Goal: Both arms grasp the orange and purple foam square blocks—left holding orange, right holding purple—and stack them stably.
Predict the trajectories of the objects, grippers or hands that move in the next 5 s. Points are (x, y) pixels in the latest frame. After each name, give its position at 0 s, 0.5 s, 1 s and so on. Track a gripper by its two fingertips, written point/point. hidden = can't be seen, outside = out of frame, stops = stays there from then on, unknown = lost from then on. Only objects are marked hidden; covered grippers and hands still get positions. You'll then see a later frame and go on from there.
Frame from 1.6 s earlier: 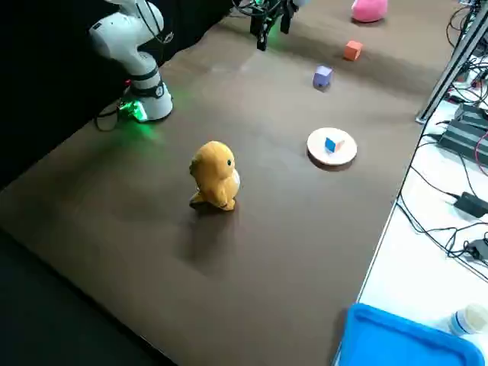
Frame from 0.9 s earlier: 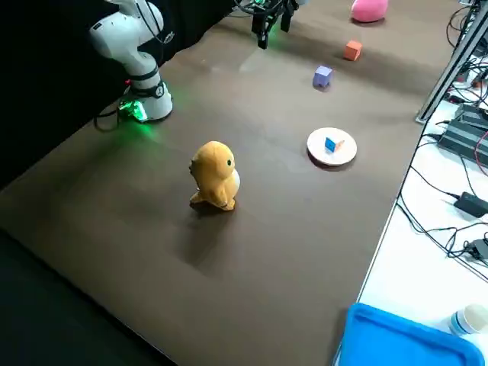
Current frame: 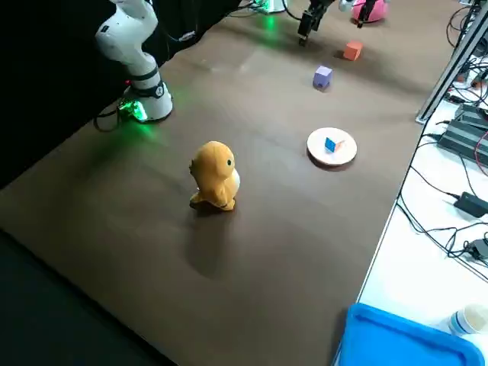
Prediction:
left gripper: (302, 45)/(315, 30) (305, 50)/(320, 38) (309, 56)/(324, 46) (311, 58)/(328, 52) (313, 57)/(332, 58) (315, 57)/(336, 64) (315, 60)/(334, 69) (313, 65)/(332, 73) (311, 69)/(329, 78) (315, 68)/(330, 76) (318, 67)/(332, 74)
right gripper: (359, 27)/(367, 20) (358, 24)/(368, 19) (356, 20)/(369, 18) (354, 21)/(369, 22) (353, 23)/(367, 30) (351, 26)/(366, 38) (350, 30)/(366, 41) (349, 33)/(367, 42) (342, 37)/(362, 42) (343, 39)/(362, 44) (344, 41)/(362, 46)

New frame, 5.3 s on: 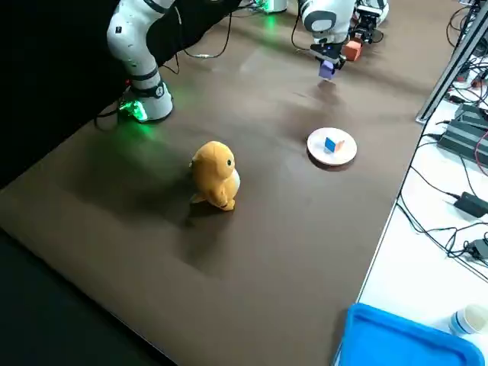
purple foam block: (327, 69) (328, 69) (328, 69) (328, 67) (329, 60) (332, 50) (332, 47) (331, 49) (331, 54) (329, 60) (329, 63)
orange foam block: (352, 50) (352, 50) (352, 50) (352, 50) (352, 51) (347, 54) (336, 62) (328, 69) (327, 73) stops
left gripper: (320, 66)/(333, 72) (321, 65)/(334, 72) (321, 64)/(334, 72) (321, 63)/(334, 70) (322, 57)/(335, 63) (324, 46)/(338, 53) (325, 43)/(339, 49) (324, 45)/(338, 52) (323, 50)/(337, 57) (322, 56)/(336, 63) (321, 59)/(335, 66)
right gripper: (344, 42)/(361, 47) (344, 44)/(361, 50) (345, 46)/(361, 52) (345, 48)/(359, 54) (345, 48)/(358, 55) (341, 51)/(355, 57) (330, 58)/(344, 64) (322, 64)/(336, 70) (321, 67)/(336, 74) stops

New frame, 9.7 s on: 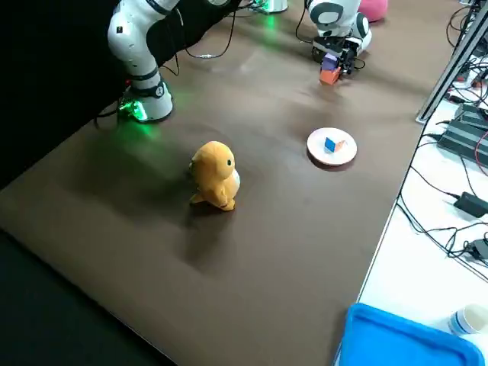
left gripper: (322, 59)/(338, 65) (323, 59)/(339, 65) (324, 58)/(340, 64) (324, 58)/(341, 64) (325, 57)/(342, 63) (324, 57)/(342, 64) (323, 57)/(343, 65) (322, 57)/(343, 65) (323, 57)/(346, 64) (325, 64)/(348, 66) (324, 78)/(346, 71)
right gripper: (319, 66)/(340, 77) (321, 66)/(341, 77) (325, 64)/(345, 75) (330, 61)/(351, 72) (335, 59)/(357, 69) (346, 49)/(366, 59) (357, 39)/(375, 49) (364, 22)/(380, 35) outside outside outside

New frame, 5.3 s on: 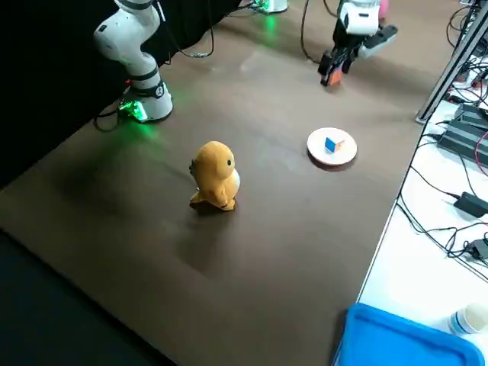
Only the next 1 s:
left gripper: (324, 85)/(345, 73) (311, 78)/(330, 63) (298, 70)/(316, 52)

